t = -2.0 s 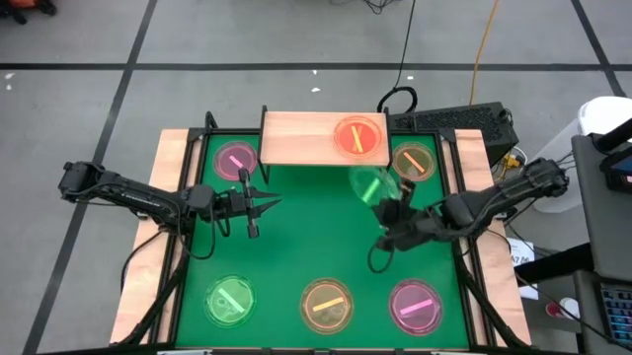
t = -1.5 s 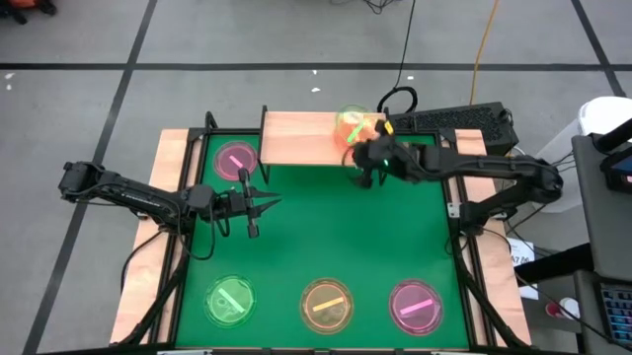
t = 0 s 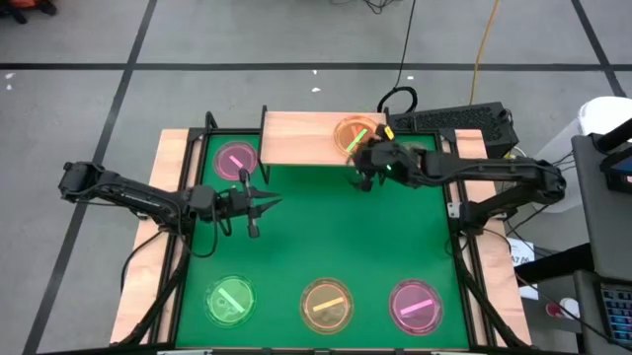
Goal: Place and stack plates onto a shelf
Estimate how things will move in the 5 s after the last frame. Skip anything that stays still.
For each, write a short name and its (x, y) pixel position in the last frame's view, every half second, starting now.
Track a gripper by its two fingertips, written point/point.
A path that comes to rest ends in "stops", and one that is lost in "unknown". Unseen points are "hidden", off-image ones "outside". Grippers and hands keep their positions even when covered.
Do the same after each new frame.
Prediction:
translucent pink plate: (235, 161) (235, 161) (235, 161) (235, 161) (235, 161) (235, 161) (232, 160) (230, 161) (236, 150) (268, 118) (328, 105)
robot's left gripper: (281, 195)/(282, 199) (260, 184)/(262, 187) (247, 181)/(249, 184) (241, 182)/(244, 188) (237, 172)/(242, 182) (241, 171)/(247, 180) (236, 173)/(241, 180) (237, 183)/(238, 183) (240, 172)/(240, 172) (277, 144)/(277, 144) (324, 133)/(324, 133)
robot's right gripper: (349, 154)/(353, 144) (353, 190)/(356, 180) (350, 206)/(352, 196) (351, 208)/(353, 198) (351, 208)/(353, 198) (351, 208)/(353, 198) (350, 208)/(352, 198) (350, 208)/(352, 198) (350, 208)/(352, 198) (373, 184)/(379, 176) (399, 179)/(404, 171)

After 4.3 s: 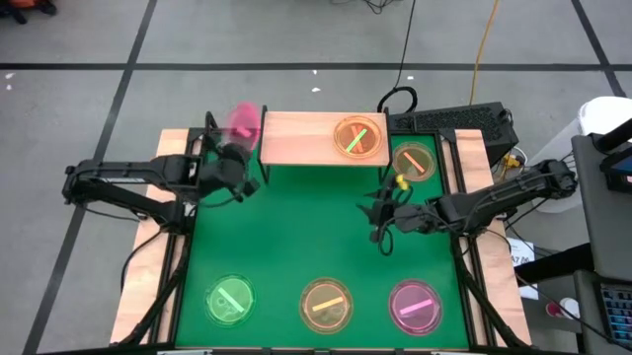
translucent pink plate: (242, 129) (305, 106) (354, 106) (366, 119) (362, 128) (358, 135) stops
robot's left gripper: (252, 152)/(252, 152) (307, 134)/(307, 134) (354, 133)/(354, 133) (358, 143)/(358, 145) (353, 148)/(353, 149) (354, 144)/(354, 151) (321, 142)/(321, 149) (282, 159)/(285, 166) (273, 178)/(275, 185) stops
robot's right gripper: (354, 203)/(357, 193) (393, 182)/(398, 173) (402, 180)/(407, 172) (401, 182)/(405, 174) (401, 181)/(406, 173) (401, 181)/(406, 173) (400, 182)/(405, 174) (399, 185)/(404, 176) (389, 192)/(393, 184) (383, 197)/(386, 189) (403, 194)/(408, 188)

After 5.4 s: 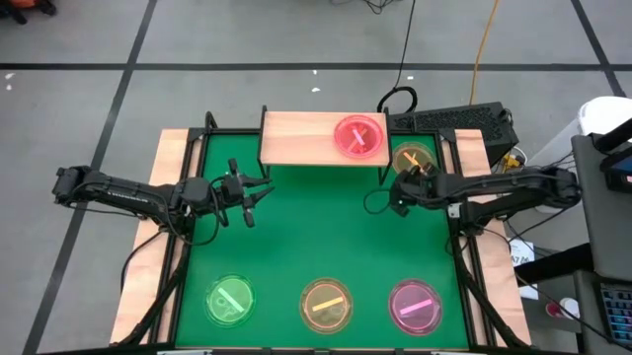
translucent orange plate: (414, 162) (414, 162) (414, 162) (414, 163) (407, 163) (375, 143) (342, 123) (309, 119) (301, 134) stops
robot's right gripper: (401, 187)/(407, 180) (404, 183)/(414, 173) (407, 181)/(416, 174) (409, 180)/(409, 180) (400, 163)/(400, 163) (397, 133)/(397, 133) (342, 124)/(342, 124) (298, 136)/(298, 136) (290, 148)/(290, 148) (289, 152)/(290, 149) (303, 170)/(305, 161)

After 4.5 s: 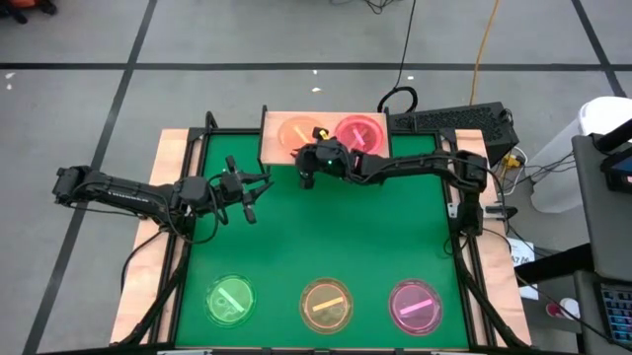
translucent orange plate: (326, 306) (326, 306) (326, 306) (326, 306) (326, 306) (326, 306) (326, 306) (326, 306) (325, 306) (325, 307) (331, 266)
robot's left gripper: (271, 175)/(274, 182) (273, 185)/(275, 192) (290, 217)/(290, 224) (301, 257)/(299, 264) (313, 270)/(313, 277) (311, 276)/(311, 283) (306, 284)/(307, 290) (306, 287)/(308, 292) (310, 287)/(312, 292) (312, 287)/(312, 287) (317, 257)/(317, 257)
robot's right gripper: (289, 152)/(290, 149) (303, 170)/(305, 161) (342, 192)/(344, 183) (369, 204)/(370, 194) (373, 211)/(374, 200) (379, 221)/(380, 211) (381, 217)/(382, 207) stops

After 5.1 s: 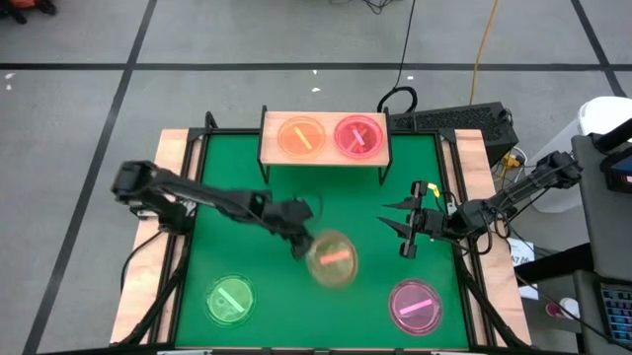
translucent orange plate: (332, 258) (311, 152) (305, 131) (302, 130) (302, 134) stops
robot's left gripper: (314, 240)/(314, 240) (289, 142)/(289, 142) (273, 124)/(274, 124) (276, 127)/(277, 128) (277, 125)/(279, 126) (279, 120)/(281, 121) (272, 120)/(273, 124) (267, 171)/(268, 177) (275, 207)/(276, 213) (275, 235)/(275, 241) (278, 238)/(278, 244)
robot's right gripper: (381, 215)/(383, 205) (381, 215)/(383, 205) (381, 215)/(383, 204) (382, 214)/(384, 204) (382, 214)/(384, 204) (381, 214)/(383, 204) (379, 213)/(382, 203) (371, 221)/(373, 211) (361, 248)/(361, 239) (373, 288)/(372, 279) (405, 292)/(405, 284)

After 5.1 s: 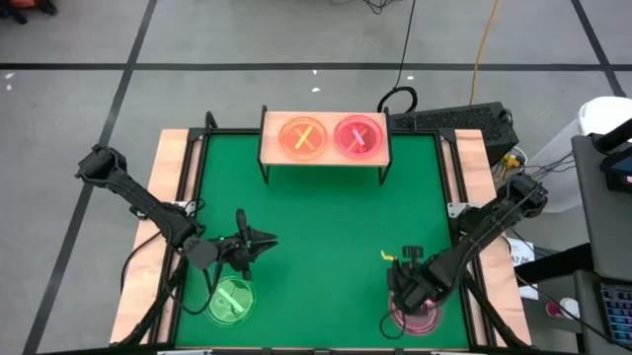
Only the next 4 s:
translucent pink plate: (415, 307) (415, 307) (415, 307) (381, 268) (338, 219) (318, 145) (300, 135) stops
robot's left gripper: (278, 238)/(278, 243) (279, 236)/(279, 241) (280, 233)/(280, 239) (280, 231)/(281, 236) (282, 222)/(283, 227) stops
robot's right gripper: (404, 289)/(404, 281) (406, 282)/(407, 275) (406, 288)/(406, 282) (391, 281)/(391, 281) (350, 197)/(350, 197) (332, 113)/(332, 113) (313, 115)/(313, 115) (310, 115)/(314, 108) (304, 160)/(306, 148)

